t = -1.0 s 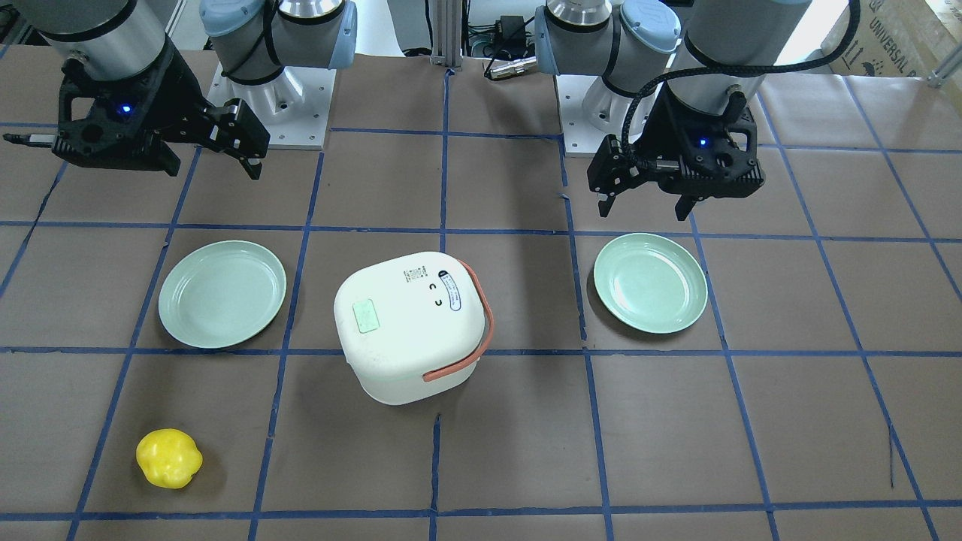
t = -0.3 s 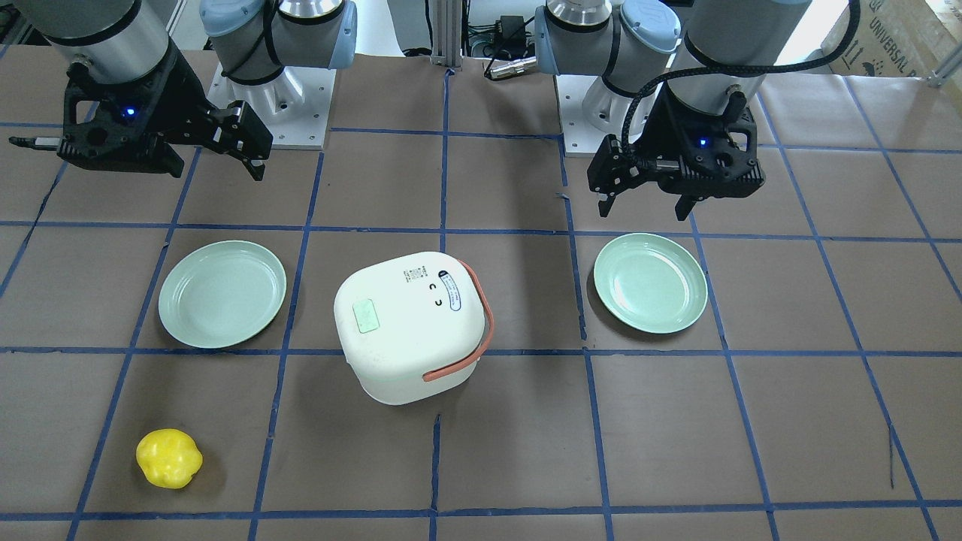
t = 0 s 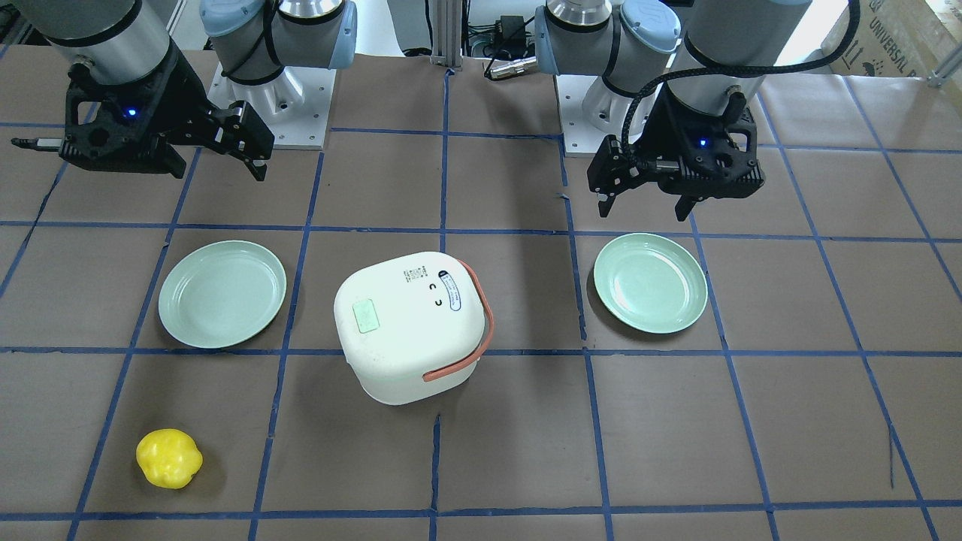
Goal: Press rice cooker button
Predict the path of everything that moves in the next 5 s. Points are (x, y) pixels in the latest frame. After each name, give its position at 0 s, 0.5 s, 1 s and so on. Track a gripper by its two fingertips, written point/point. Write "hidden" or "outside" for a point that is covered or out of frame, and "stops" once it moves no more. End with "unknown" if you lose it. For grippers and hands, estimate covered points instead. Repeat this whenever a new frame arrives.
robot's right gripper: (259, 175)/(185, 171) (293, 200)/(218, 199) (328, 250)/(303, 251) (337, 277)/(336, 278) (348, 299)/(347, 299) (358, 313)/(356, 313) (360, 320)/(357, 320) (363, 326)/(360, 326) (368, 325)/(365, 325) (363, 310)/(354, 311) (345, 244)/(284, 249)

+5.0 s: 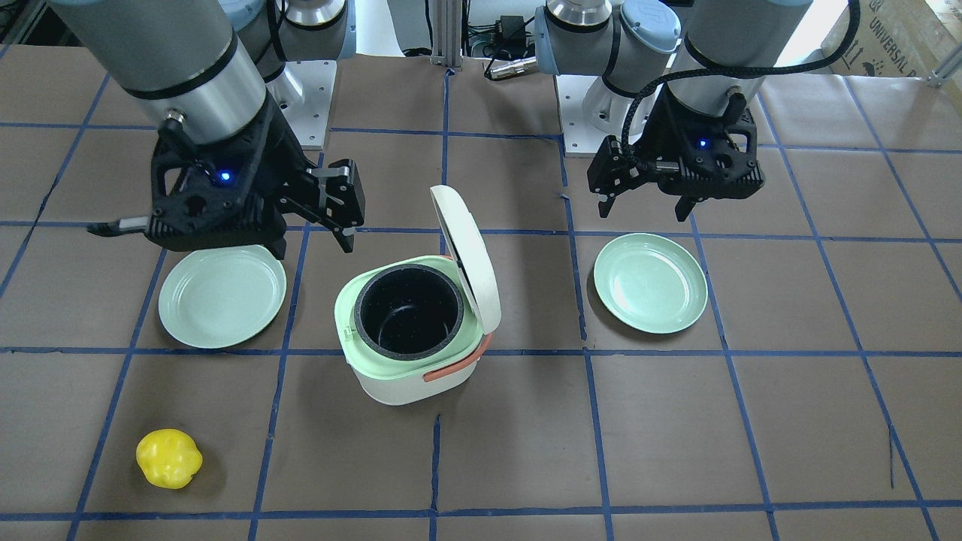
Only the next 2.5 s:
robot's right gripper: (347, 247)/(291, 253) (314, 212)/(224, 219) (268, 184)/(182, 189) (248, 169)/(166, 169) stops

